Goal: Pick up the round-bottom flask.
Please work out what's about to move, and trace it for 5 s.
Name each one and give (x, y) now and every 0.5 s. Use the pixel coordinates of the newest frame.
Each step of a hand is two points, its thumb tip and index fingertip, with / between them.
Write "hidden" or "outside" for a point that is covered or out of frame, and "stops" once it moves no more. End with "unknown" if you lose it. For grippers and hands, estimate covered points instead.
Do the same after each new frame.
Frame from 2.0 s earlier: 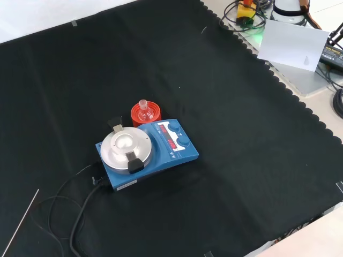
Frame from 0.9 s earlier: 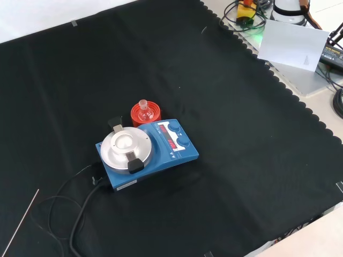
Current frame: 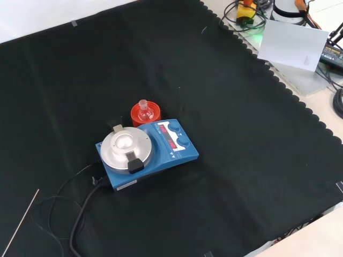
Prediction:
white five-fingered robot hand: outside (143, 19)/(123, 20) (142, 26)/(121, 25) (143, 40)/(121, 39) (144, 56)/(121, 55) (146, 71)/(122, 71) (148, 79)/(123, 80) (148, 85)/(122, 86) (149, 91)/(125, 93) (151, 97)/(127, 100) (152, 101)/(129, 104)

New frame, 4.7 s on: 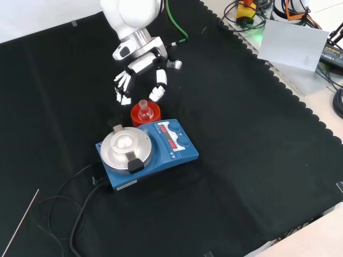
white five-fingered robot hand: (152, 99)/(128, 103) (152, 102)/(130, 105) (153, 105)/(133, 108) (153, 106)/(133, 109) (152, 107)/(134, 108) (152, 107)/(135, 108) (150, 108)/(139, 109) (148, 107)/(142, 107) (148, 106)/(140, 105) (149, 105)/(136, 105) (149, 105)/(132, 105)

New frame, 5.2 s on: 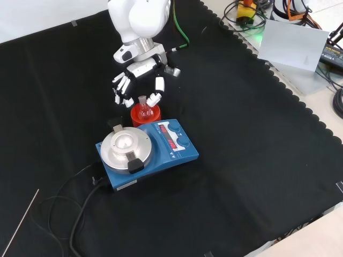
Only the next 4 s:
glass round-bottom flask: (145, 110) (144, 110) (144, 110) (144, 110) (144, 110) (144, 110) (144, 110) (143, 107) (144, 102)
white five-fingered robot hand: (150, 104)/(131, 104) (148, 103)/(130, 103) (147, 102)/(130, 102) (146, 101)/(130, 102) (146, 101)/(130, 104) (146, 101)/(132, 103) (147, 101)/(135, 102) (147, 97)/(135, 99) (150, 93)/(137, 94)

